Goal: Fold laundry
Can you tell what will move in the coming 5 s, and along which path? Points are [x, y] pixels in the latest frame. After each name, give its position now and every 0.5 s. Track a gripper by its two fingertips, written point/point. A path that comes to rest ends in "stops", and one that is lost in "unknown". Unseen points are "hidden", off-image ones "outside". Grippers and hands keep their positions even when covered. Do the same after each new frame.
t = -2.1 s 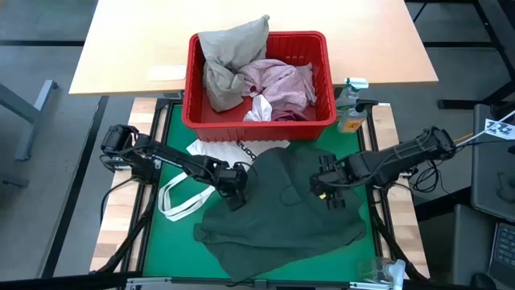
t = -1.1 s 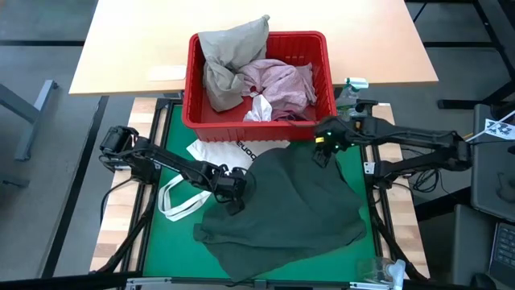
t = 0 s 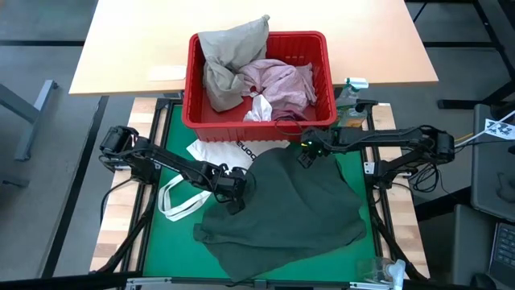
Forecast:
robot's left gripper: [240, 192]/[240, 192] [238, 187]/[238, 187] [230, 175]/[230, 175] [232, 168]/[233, 168] [230, 159]/[231, 161] [210, 186]/[211, 188] [205, 196]/[210, 201] [215, 198]/[219, 203] [229, 189]/[234, 194] [231, 190]/[232, 191] [228, 183]/[228, 183]
robot's right gripper: [303, 151]/[309, 145] [307, 148]/[308, 147] [317, 135]/[318, 135] [333, 123]/[333, 123] [334, 124]/[334, 124] [335, 128]/[335, 128] stops

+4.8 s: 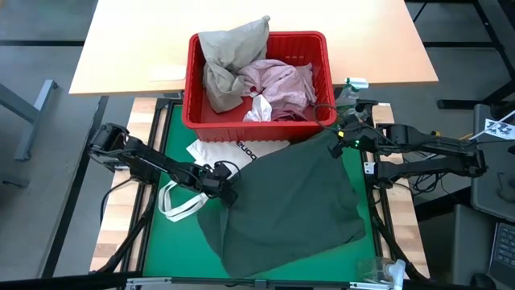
dark green garment: [283, 206] [283, 205] [283, 205] [283, 205] [283, 205] [283, 205] [283, 205] [280, 201] stops
robot's left gripper: [230, 186]/[230, 186] [222, 178]/[222, 178] [222, 181]/[223, 182] [218, 182]/[221, 186] [214, 179]/[217, 182] [226, 179]/[229, 183] [227, 181]/[230, 186] [205, 171]/[205, 171] [192, 166]/[192, 166] [194, 163]/[195, 165] [194, 160]/[199, 167]

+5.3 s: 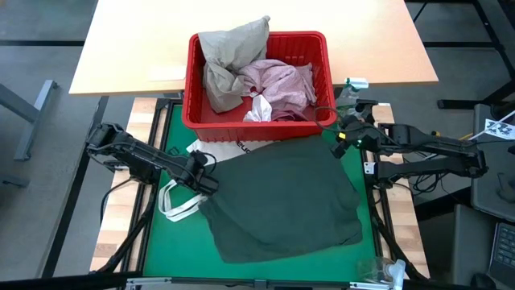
robot's left gripper: [182, 165]/[187, 171] [177, 172]/[182, 177] [194, 163]/[199, 168] [198, 165]/[204, 170] [194, 175]/[200, 180] [191, 183]/[196, 187] [198, 190]/[201, 193] [214, 202]/[217, 204] [225, 211]/[227, 214] [245, 251]/[246, 255] [241, 265]/[242, 269]
robot's right gripper: [333, 131]/[339, 125] [333, 136]/[339, 128] [328, 149]/[332, 141] [312, 154]/[316, 146] [303, 152]/[306, 144] [305, 146]/[309, 138] [298, 141]/[302, 133] [303, 137]/[308, 128] [305, 139]/[309, 130] [310, 184]/[310, 174] [331, 227]/[328, 216]

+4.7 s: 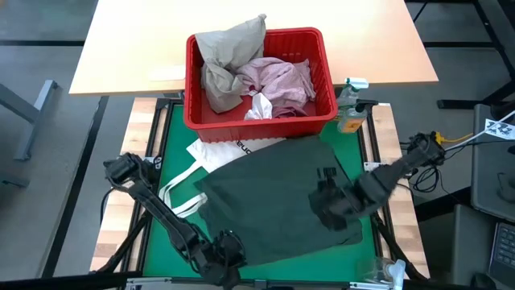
dark green garment: [280, 203] [280, 203] [280, 203] [280, 203] [280, 203] [280, 203] [280, 203] [278, 201] [275, 195] [273, 190] [272, 188]
robot's left gripper: [245, 261]/[247, 265] [240, 264]/[241, 268] [237, 260]/[238, 272] [236, 259]/[236, 271] [237, 257]/[237, 268] [237, 257]/[236, 268] [238, 260]/[238, 265] [233, 269]/[233, 269] [222, 242]/[222, 242] [216, 225]/[216, 225] [213, 209]/[213, 209]
robot's right gripper: [317, 203]/[315, 192] [338, 237]/[335, 226] [340, 253]/[335, 241] [343, 251]/[341, 240] [346, 251]/[344, 241] [346, 244]/[344, 234] [344, 240]/[344, 240] [345, 234]/[344, 234] [328, 197]/[328, 197] [326, 168]/[327, 167] [326, 163]/[326, 162]

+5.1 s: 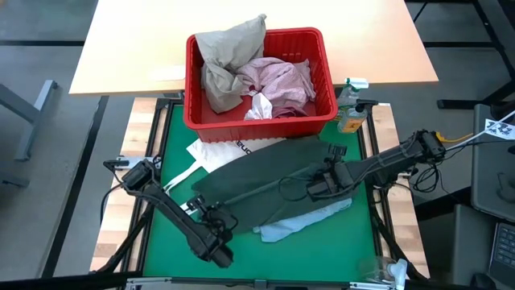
robot's left gripper: [213, 208]/[213, 208] [213, 205]/[215, 209] [203, 214]/[207, 219] [197, 238]/[201, 241] [198, 239]/[204, 243] [200, 237]/[208, 242] [207, 239]/[209, 241] [200, 242]/[200, 242] [197, 248]/[198, 249] [196, 245]/[202, 250] [205, 196]/[210, 201]
robot's right gripper: [326, 164]/[326, 162] [327, 167]/[327, 165] [326, 168]/[328, 160] [330, 172]/[332, 162] [332, 177]/[334, 167] [326, 184]/[328, 174] [323, 199]/[324, 189] [333, 198]/[335, 188] [334, 207]/[334, 197] [331, 204]/[330, 194] [321, 199]/[321, 188]

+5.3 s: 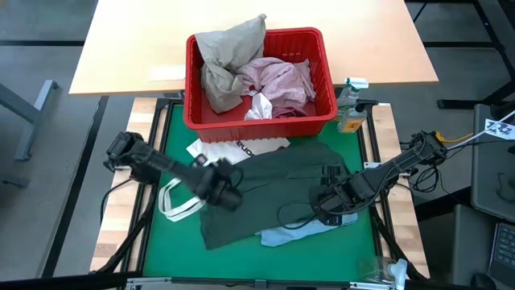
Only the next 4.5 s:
robot's left gripper: [218, 170]/[222, 175] [221, 161]/[224, 165] [222, 170]/[224, 173] [231, 183]/[233, 186] [233, 184]/[235, 187] [233, 184]/[235, 187] [233, 184]/[235, 187] [234, 178]/[237, 182] [235, 170]/[240, 178] [234, 181]/[237, 187]
robot's right gripper: [320, 200]/[320, 189] [316, 189]/[315, 178] [293, 162]/[294, 152] [286, 154]/[287, 145] [290, 152]/[292, 143] [292, 156]/[293, 150] [292, 153]/[292, 152] [290, 175]/[290, 175] [298, 190]/[298, 190] [313, 213]/[312, 213]

